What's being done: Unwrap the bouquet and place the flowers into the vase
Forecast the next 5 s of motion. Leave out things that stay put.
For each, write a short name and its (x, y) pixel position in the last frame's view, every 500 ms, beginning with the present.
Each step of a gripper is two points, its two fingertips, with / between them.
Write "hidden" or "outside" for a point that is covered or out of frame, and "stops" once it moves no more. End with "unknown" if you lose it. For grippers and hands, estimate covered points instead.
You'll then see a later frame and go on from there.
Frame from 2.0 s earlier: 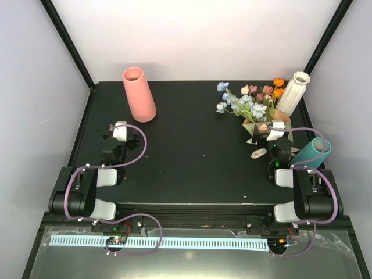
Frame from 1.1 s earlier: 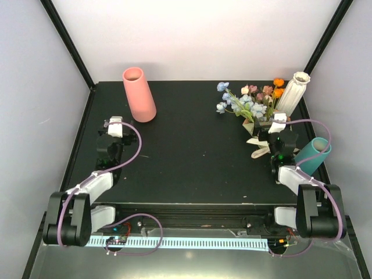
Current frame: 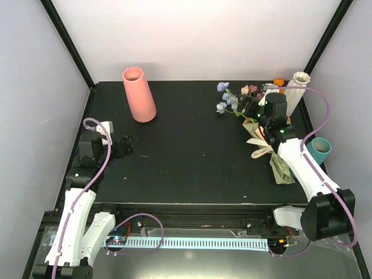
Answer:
flower bouquet in green wrapping paper: (263, 126) (263, 126) (263, 126) (261, 126) (257, 126) (257, 126) (256, 124) (247, 119) (227, 135) stops
cream ribbon: (273, 150) (273, 150) (273, 150) (269, 149) (262, 148) (262, 148) (260, 146) (237, 137) (224, 160) stops
robot's left gripper: (110, 141)/(132, 137) (127, 152)/(143, 151) (131, 154)/(147, 154) (131, 154)/(147, 154) (130, 154)/(146, 154) (129, 154)/(145, 154) (129, 154)/(145, 154) (129, 154)/(145, 154) (137, 156)/(152, 156) (164, 159)/(176, 163) (191, 155)/(200, 158)
robot's right gripper: (239, 96)/(259, 103) (246, 124)/(267, 130) (248, 130)/(270, 131) (254, 136)/(261, 136) (230, 124)/(236, 125) (235, 125)/(257, 125) (246, 136)/(253, 135) (231, 123)/(231, 123) (211, 149)/(213, 148) (199, 134)/(219, 132) (229, 144)/(249, 148)

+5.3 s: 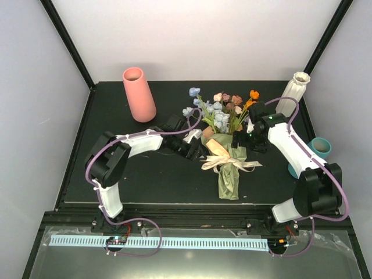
flower bouquet in green wrapping paper: (225, 136) (225, 136) (224, 135) (223, 134) (222, 133) (222, 133) (221, 133) (220, 133) (212, 130) (208, 129) (208, 129)
cream ribbon: (226, 162) (225, 163) (225, 163) (223, 162) (218, 157) (210, 153) (205, 153) (194, 151) (194, 153) stops
robot's left gripper: (198, 156)/(206, 159) (200, 161)/(206, 163) (206, 157)/(206, 157) (205, 151)/(205, 151) (192, 142)/(192, 142) (160, 132)/(160, 132) (144, 136)/(144, 136) (122, 129)/(122, 129) (105, 127)/(131, 126) (145, 139)/(162, 145) (171, 160)/(183, 165)
robot's right gripper: (232, 146)/(252, 150) (228, 146)/(246, 150) (227, 146)/(244, 149) (233, 149)/(237, 149) (234, 148)/(234, 148) (235, 148)/(235, 148) (234, 148)/(234, 148) (231, 148)/(231, 148) (208, 139)/(217, 140) (212, 143)/(226, 142) (203, 162)/(212, 158)

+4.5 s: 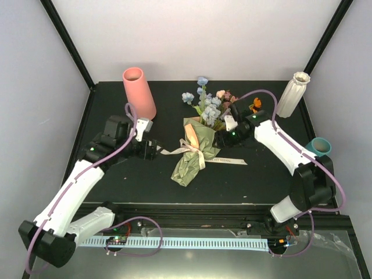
cream ribbon: (195, 154) (194, 154) (190, 153) (187, 150) (186, 145) (185, 143) (181, 143) (174, 141) (174, 144) stops
robot's left gripper: (149, 141)/(164, 147) (172, 161)/(184, 166) (172, 171)/(186, 176) (179, 174)/(182, 175) (179, 173)/(180, 174) (176, 172)/(179, 174) (165, 165)/(175, 170) (159, 167)/(169, 170) (163, 162)/(174, 165) (174, 151)/(184, 153) (188, 156)/(197, 164)
robot's right gripper: (213, 146)/(226, 145) (201, 161)/(211, 158) (197, 164)/(201, 163) (203, 155)/(203, 155) (212, 123)/(212, 123) (231, 121)/(231, 121) (189, 110)/(190, 110) (160, 100)/(164, 103) (173, 124)/(189, 125) (191, 136)/(207, 135) (210, 160)/(222, 160)

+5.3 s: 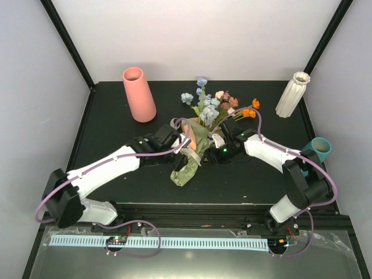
cream ribbon: (174, 145) (173, 144) (173, 144) (172, 144) (171, 145) (168, 146) (166, 147) stops
robot's left gripper: (177, 156)/(187, 163) (167, 156)/(178, 162) (166, 157)/(177, 163) (165, 157)/(176, 162) (151, 142)/(162, 146) (157, 156)/(171, 161) (169, 171)/(183, 177) (177, 171)/(181, 172) (180, 173)/(181, 173) stops
robot's right gripper: (201, 164)/(211, 163) (194, 163)/(205, 160) (197, 163)/(199, 162) (197, 160)/(197, 160) (170, 144)/(171, 144) (182, 160)/(190, 154) (199, 162)/(208, 156) (194, 159)/(201, 154) (196, 161)/(200, 157) (196, 160)/(199, 157) (198, 158)/(200, 156)

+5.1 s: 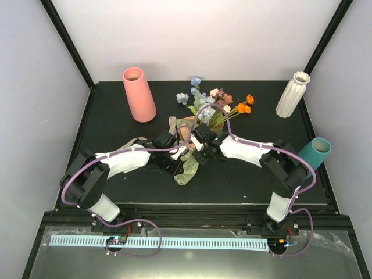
flower bouquet in green wrapping paper: (203, 128) (203, 128) (210, 125) (213, 127) (213, 130) (212, 131) (212, 131) (213, 129) (219, 133) (220, 134) (220, 136)
robot's left gripper: (182, 172)/(183, 173) (182, 171)/(182, 171) (181, 162)/(182, 162) (180, 161)/(181, 161) (177, 171)/(177, 171) (177, 171)/(177, 171) (176, 171)/(177, 171) (177, 169)/(178, 169) (175, 157)/(175, 157) (175, 162)/(175, 162) (176, 165)/(176, 165)
robot's right gripper: (199, 156)/(201, 155) (201, 156)/(201, 156) (205, 155)/(205, 155) (203, 163)/(206, 161) (194, 154)/(197, 152) (195, 159)/(199, 157) (195, 159)/(196, 159) (197, 158)/(197, 158) (202, 162)/(202, 162) (197, 158)/(203, 155) (192, 155)/(198, 152)

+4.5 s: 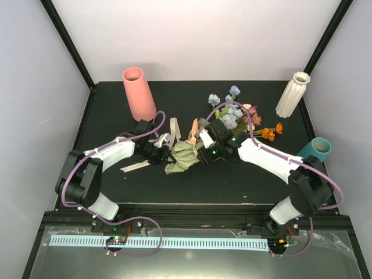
robot's left gripper: (175, 162)/(175, 162) (176, 165)/(176, 165) (175, 166)/(176, 166) (175, 166)/(176, 166) (171, 160)/(171, 159) (169, 154)/(169, 154) (171, 166)/(171, 165) (171, 166)/(172, 166) (171, 166)/(171, 166) (170, 162)/(171, 162) (170, 155)/(170, 155)
robot's right gripper: (198, 158)/(203, 155) (192, 155)/(198, 152) (194, 157)/(198, 155) (195, 157)/(195, 157) (203, 158)/(203, 158) (206, 173)/(210, 170) (190, 152)/(196, 149) (186, 151)/(191, 149) (189, 154)/(190, 154) (198, 152)/(198, 152) (216, 171)/(217, 170)

